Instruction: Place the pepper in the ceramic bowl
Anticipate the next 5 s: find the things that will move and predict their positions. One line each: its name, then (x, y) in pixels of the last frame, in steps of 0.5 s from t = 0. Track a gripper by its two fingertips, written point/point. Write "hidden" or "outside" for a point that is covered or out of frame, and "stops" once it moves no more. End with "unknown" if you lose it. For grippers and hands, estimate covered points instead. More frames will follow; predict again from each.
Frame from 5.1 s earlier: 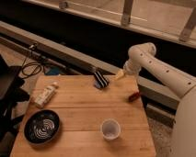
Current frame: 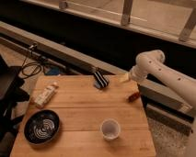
robot's right gripper: (121, 83)/(140, 85) (121, 89)/(139, 91) (127, 91)/(146, 95) (125, 90)/(143, 95) (124, 91)/(142, 95) (123, 91)/(141, 95) (125, 91)/(143, 96) (127, 93)/(144, 99) (126, 95)/(144, 100) (125, 94)/(143, 99) (125, 94)/(142, 99)

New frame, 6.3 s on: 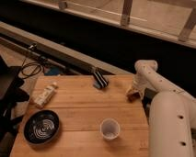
dark red pepper: (134, 97) (130, 95) (127, 92) (124, 90) (121, 88) (118, 85) (115, 83) (112, 81) (106, 79) (100, 78) (93, 77)
robot's right gripper: (134, 98)/(135, 98) (134, 98)/(135, 98) (133, 96)/(134, 96) (131, 87)/(133, 87) (127, 84)/(128, 85) (121, 81)/(122, 81) (115, 78)/(116, 78) (109, 76)/(110, 76) (105, 73)/(106, 73) (98, 71)/(99, 71) (91, 70)/(92, 70)

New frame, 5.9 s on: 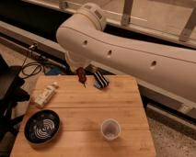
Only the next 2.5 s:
dark red pepper: (81, 75) (74, 81) (52, 89) (46, 100) (36, 106) (36, 115)
robot's right gripper: (79, 69)/(80, 69) (68, 77)/(70, 77) (48, 86)/(49, 85) (40, 97)/(42, 96) (31, 104)/(32, 103) (30, 112)/(31, 111)

